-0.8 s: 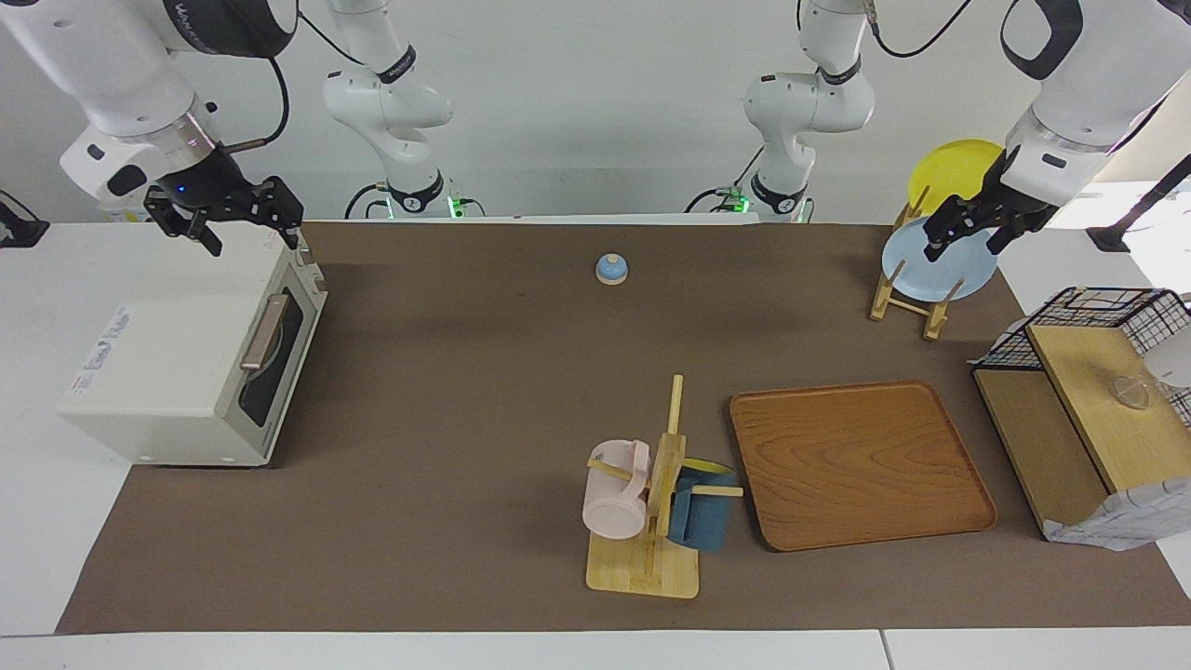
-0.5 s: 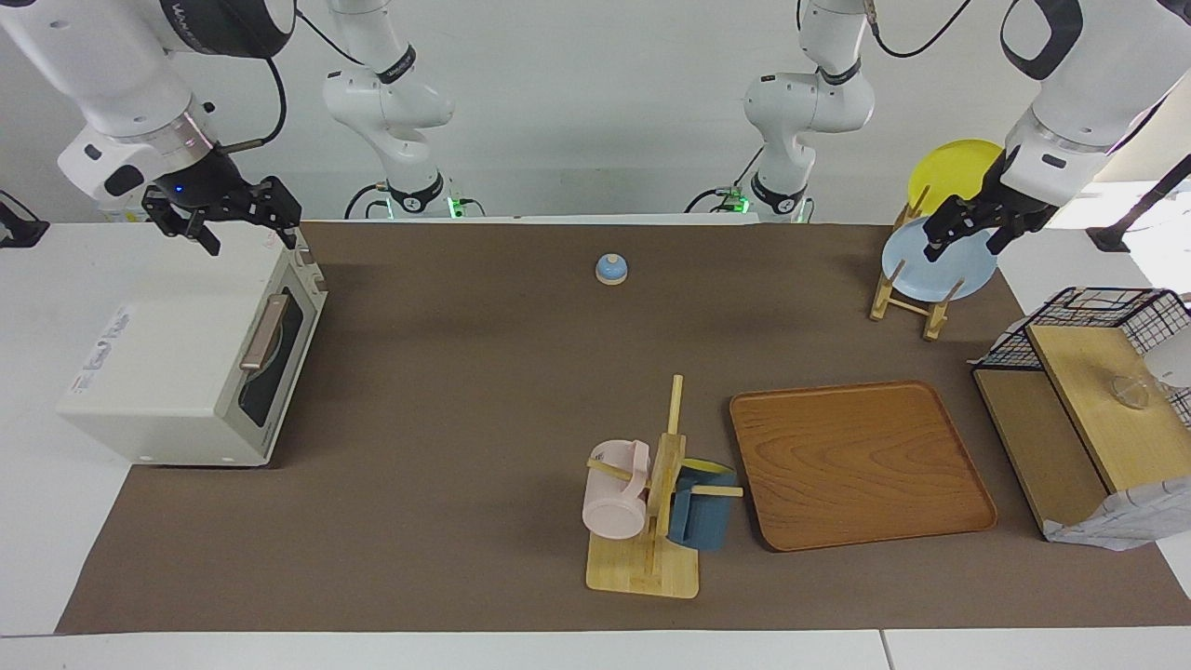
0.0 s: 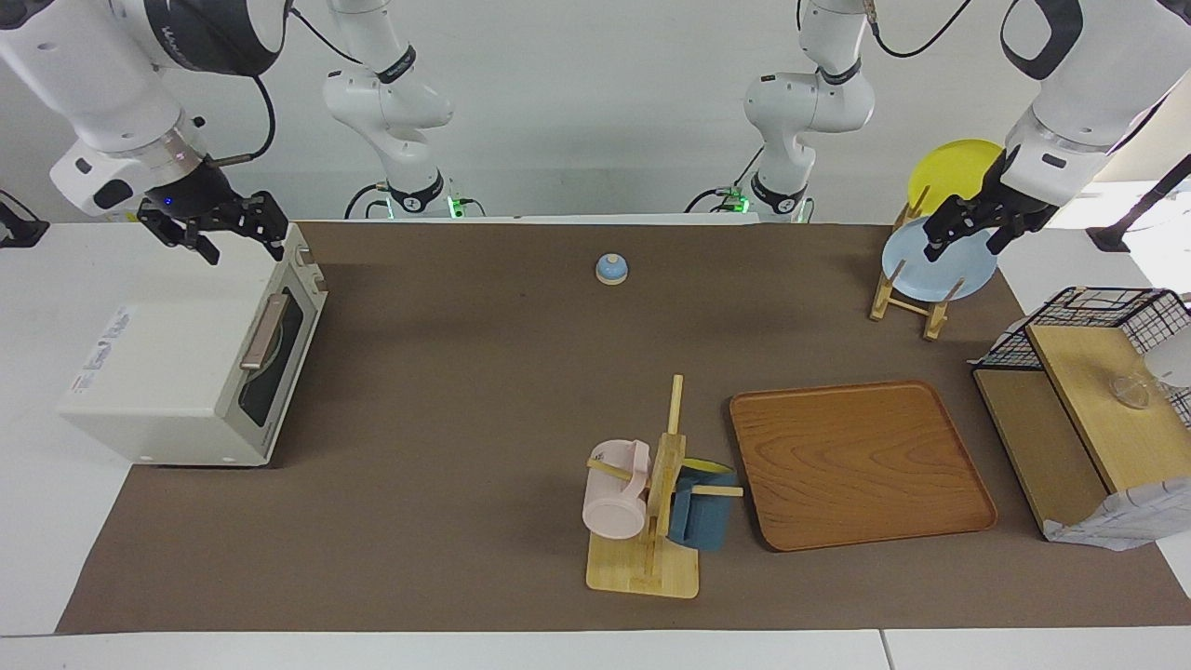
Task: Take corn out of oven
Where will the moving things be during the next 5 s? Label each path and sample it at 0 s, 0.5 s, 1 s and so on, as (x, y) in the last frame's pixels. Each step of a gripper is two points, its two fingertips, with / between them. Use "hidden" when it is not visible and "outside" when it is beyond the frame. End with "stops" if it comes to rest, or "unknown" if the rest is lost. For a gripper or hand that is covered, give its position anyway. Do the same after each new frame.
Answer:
oven door: (277, 357) (277, 357) (277, 357) (280, 357) (319, 367) (335, 379) stops
pale green plate: hidden hidden hidden hidden (259, 348) (268, 351) (277, 353) (281, 354) (278, 356) (323, 356) (465, 353)
yellow corn cob: hidden hidden hidden hidden (251, 343) (272, 344) (278, 346) (277, 348) (277, 350) (319, 350) (459, 347)
robot's right gripper: (215, 258)/(277, 254) (276, 309)/(283, 309) (270, 323)/(271, 323) (271, 326)/(272, 326) (365, 378)/(365, 378) (393, 404)/(394, 404) (363, 370)/(394, 371) (327, 355)/(355, 360) (331, 360)/(348, 362) (349, 357)/(351, 357) (533, 336)/(534, 336)

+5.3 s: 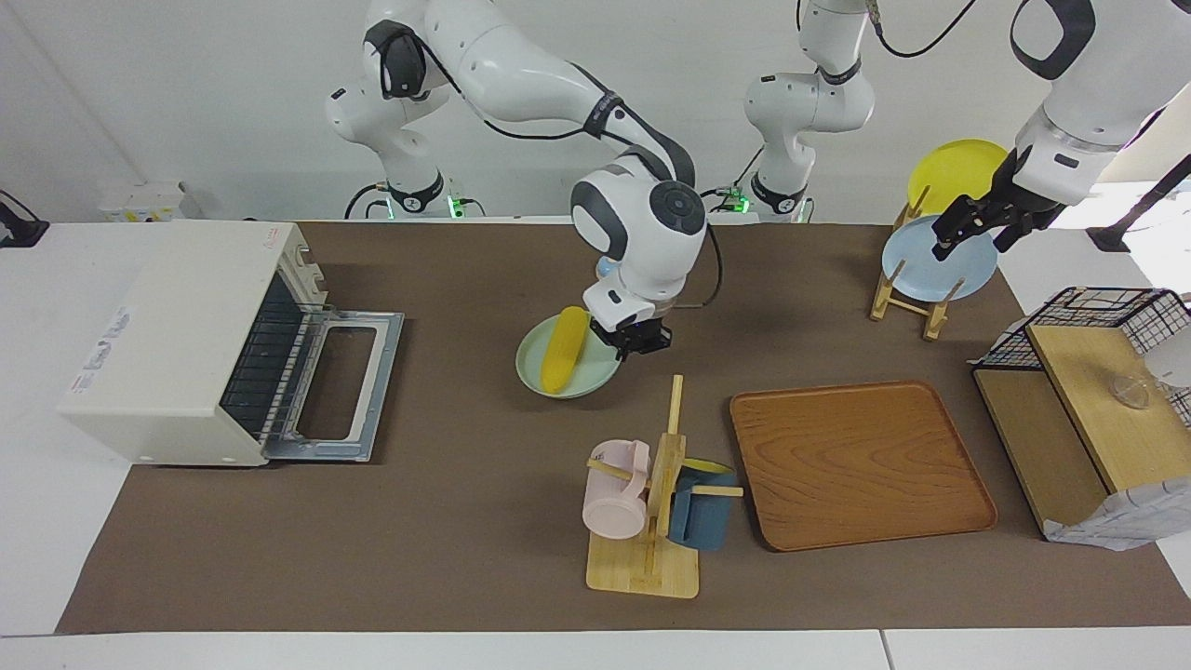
oven door: (341, 383) (341, 383) (341, 383) (341, 383) (341, 383) (340, 383) (328, 375) (293, 362) (277, 357) stops
pale green plate: (568, 356) (606, 371) stops
yellow corn cob: (564, 350) (600, 365) (609, 369) (610, 369) (611, 369) (628, 373) (793, 417) (852, 444) stops
robot's left gripper: (944, 254)/(1003, 244) (949, 256)/(1007, 246) (875, 315)/(930, 307) (649, 352)/(700, 354) (596, 377)/(643, 380) (604, 376)/(633, 375) (769, 429)/(799, 425) (852, 458)/(883, 454) (879, 392)/(934, 384) (922, 276)/(982, 271) (915, 282)/(976, 277)
robot's right gripper: (617, 357)/(619, 358) (654, 376)/(667, 380) (505, 391)/(537, 398) (429, 402)/(442, 403) (404, 396)/(404, 396) (389, 398)/(389, 398) (379, 386)/(379, 386) (294, 344)/(295, 344) (254, 306)/(291, 303) (222, 246)/(293, 240) (240, 240)/(312, 234)

